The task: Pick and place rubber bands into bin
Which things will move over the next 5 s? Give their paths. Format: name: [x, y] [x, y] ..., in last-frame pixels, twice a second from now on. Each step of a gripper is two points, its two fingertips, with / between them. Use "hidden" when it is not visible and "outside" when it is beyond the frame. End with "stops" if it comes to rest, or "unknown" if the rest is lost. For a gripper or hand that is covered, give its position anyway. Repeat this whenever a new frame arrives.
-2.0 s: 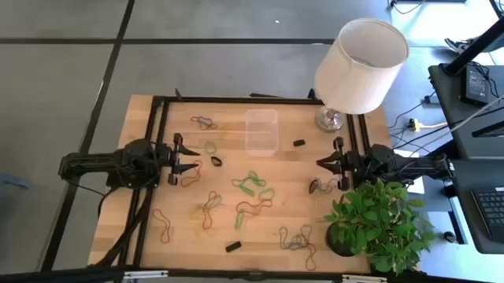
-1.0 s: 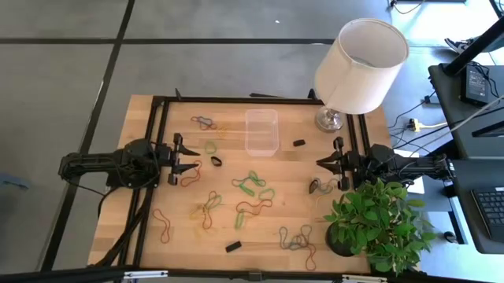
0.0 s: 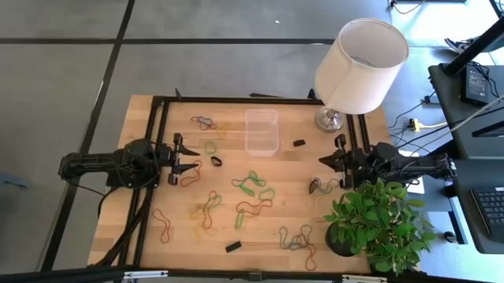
black rubber band: [313, 186] [313, 186] [313, 186] [313, 186] hidden hidden hidden hidden hidden hidden [255, 136]
robot's right gripper: [320, 160]/[320, 160] [306, 134]/[306, 134] [315, 161]/[316, 161] [313, 185]/[318, 183] [317, 187]/[320, 186] [308, 183]/[308, 183] [287, 162]/[287, 162] [261, 135]/[261, 135] [262, 133]/[262, 132] [263, 137]/[267, 135] [262, 148]/[263, 147]

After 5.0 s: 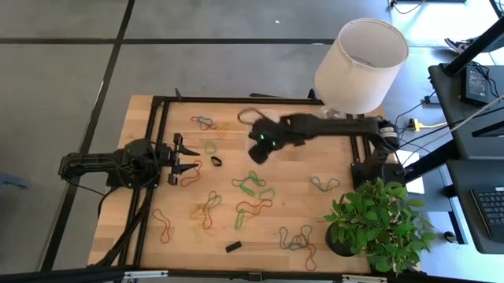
robot's left gripper: [200, 156]/[199, 165] [200, 155]/[199, 164] [200, 150]/[199, 158] [196, 133]/[200, 139] [179, 153]/[181, 157] [169, 153]/[172, 157] [166, 155]/[169, 159] [172, 159]/[172, 159] [207, 141]/[207, 141] [253, 128]/[253, 128] [261, 136]/[261, 137]
robot's right gripper: [262, 148]/[263, 147] [279, 183]/[279, 183] [296, 198]/[296, 198] [295, 199]/[295, 199] [292, 200]/[292, 200] [288, 202]/[288, 202] [286, 200]/[286, 199] stops

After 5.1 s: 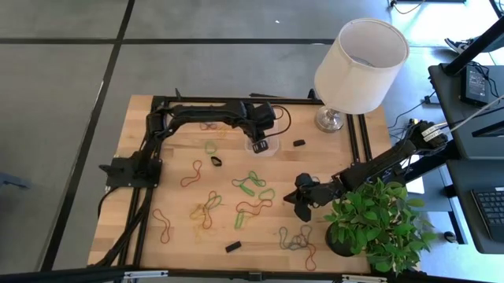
robot's left gripper: [261, 135]/[262, 138] [258, 136]/[260, 142] [257, 130]/[258, 132] [241, 133]/[241, 133] [212, 141]/[212, 141] [201, 140]/[201, 140] stops
robot's right gripper: [284, 200]/[284, 200] [284, 200]/[284, 200] [283, 198]/[283, 198] [279, 190]/[279, 190] [297, 196]/[298, 196] [301, 207]/[307, 205] [303, 206]/[304, 206] [300, 192]/[300, 192] [302, 176]/[302, 176] [297, 166]/[297, 166] [297, 165]/[297, 165]

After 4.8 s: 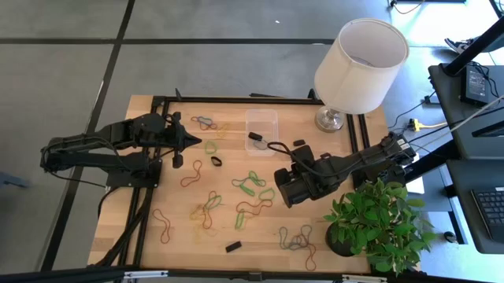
robot's left gripper: [202, 141]/[202, 141] [202, 141]/[202, 141] [203, 139]/[203, 139] [208, 137]/[208, 137] [212, 141]/[212, 141] stops
robot's right gripper: [296, 165]/[296, 165] [305, 176]/[305, 176] [319, 177]/[319, 177] [307, 156]/[307, 156] [302, 160]/[304, 159] [289, 168]/[296, 164] [290, 173]/[295, 170] [291, 173]/[295, 170] [293, 172]/[294, 172] [288, 173]/[288, 173] [268, 138]/[268, 138]

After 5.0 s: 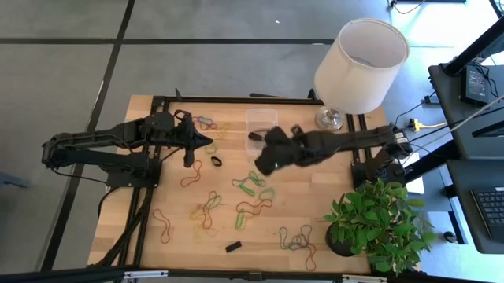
robot's left gripper: [213, 141]/[213, 142] [212, 142]/[212, 142] [211, 143]/[211, 144] [211, 144]/[211, 145] [215, 156]/[215, 156] [226, 171]/[226, 172] [225, 189]/[223, 195] [221, 195]/[219, 200] [223, 196]/[223, 196] [229, 175]/[229, 175] [246, 133]/[246, 133]
robot's right gripper: [269, 142]/[269, 142] [267, 109]/[267, 109] [263, 124]/[264, 123] [266, 131]/[271, 128] [277, 153]/[278, 150] [313, 180]/[313, 180] [315, 184]/[315, 183] [314, 184]/[314, 183] [313, 184]/[313, 184] stops

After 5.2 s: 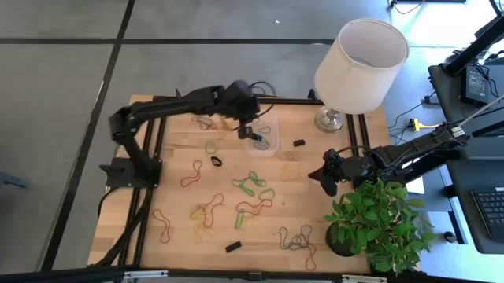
robot's left gripper: [257, 117]/[257, 117] [262, 122]/[262, 122] [259, 120]/[258, 127] [257, 130]/[257, 134] [235, 167]/[235, 167] [217, 168]/[217, 168] [205, 164]/[205, 164] [204, 160]/[204, 160] stops
robot's right gripper: [308, 176]/[309, 176] [308, 172]/[308, 172] [307, 170]/[308, 169] [307, 170]/[308, 169] [300, 170]/[300, 170] [288, 160]/[289, 160] [297, 172]/[302, 170] [298, 173]/[303, 172] [291, 170]/[292, 170] [275, 127]/[275, 127] [260, 124]/[261, 124]

